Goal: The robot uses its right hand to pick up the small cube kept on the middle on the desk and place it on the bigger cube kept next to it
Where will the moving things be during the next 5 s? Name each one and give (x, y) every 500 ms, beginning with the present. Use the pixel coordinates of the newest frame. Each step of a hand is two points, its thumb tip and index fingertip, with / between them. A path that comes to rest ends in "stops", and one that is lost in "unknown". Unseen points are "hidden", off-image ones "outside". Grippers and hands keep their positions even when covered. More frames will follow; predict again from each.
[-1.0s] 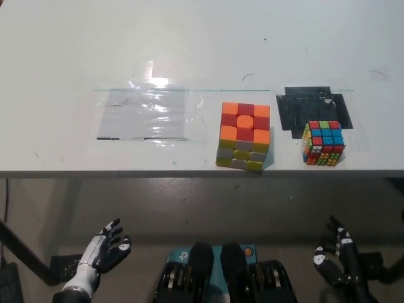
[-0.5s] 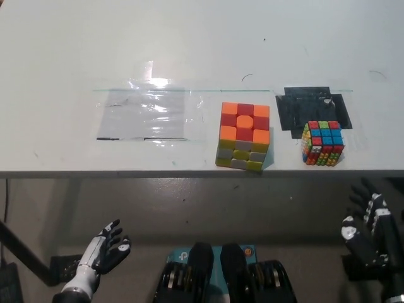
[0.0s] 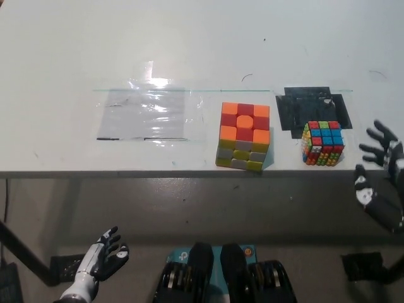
small multicolored puzzle cube: (323, 143) (323, 143) (323, 143) (316, 146) (314, 149) (317, 150) (315, 148) (310, 138) (305, 125) stops
left robot hand: (124, 244)/(117, 227) (124, 246)/(117, 230) (124, 246)/(117, 229) (126, 241)/(118, 224) (126, 239)/(119, 222) (126, 236)/(119, 220) (125, 227)/(118, 210) (124, 223)/(117, 206) (124, 220)/(117, 204) (126, 217)/(119, 200) (126, 217)/(119, 200)
right robot hand: (359, 165)/(376, 122) (318, 164)/(332, 95) (330, 146)/(329, 90) (313, 144)/(310, 96) (289, 146)/(286, 97) (294, 151)/(294, 106) (293, 149)/(295, 106) (287, 135)/(288, 96) (282, 126)/(286, 106) (282, 126)/(287, 113) (283, 128)/(287, 114)

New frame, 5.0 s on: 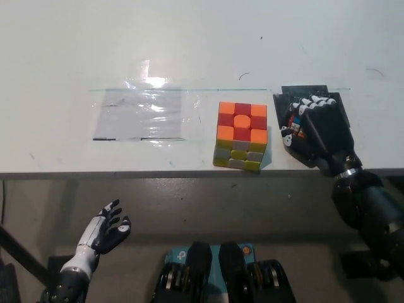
small multicolored puzzle cube: (307, 125) (301, 116) (304, 93) (281, 71) (247, 98) (245, 112) (241, 111) (232, 111) (230, 110) (231, 109) (233, 108)
left robot hand: (126, 217)/(119, 200) (125, 220)/(118, 204) (124, 224)/(117, 208) (124, 228)/(116, 211) (124, 229)/(117, 212) (123, 228)/(116, 211) (123, 228)/(116, 211) (123, 228)/(116, 211) (123, 228)/(116, 212) (122, 233)/(115, 217) (122, 237)/(114, 222)
right robot hand: (283, 128)/(287, 114) (278, 118)/(276, 112) (280, 82)/(276, 79) (258, 60)/(251, 54) (223, 87)/(215, 80) (223, 102)/(214, 93) (215, 113)/(207, 83) (201, 140)/(194, 78) (200, 153)/(190, 81) (211, 143)/(200, 63) (222, 128)/(214, 37)

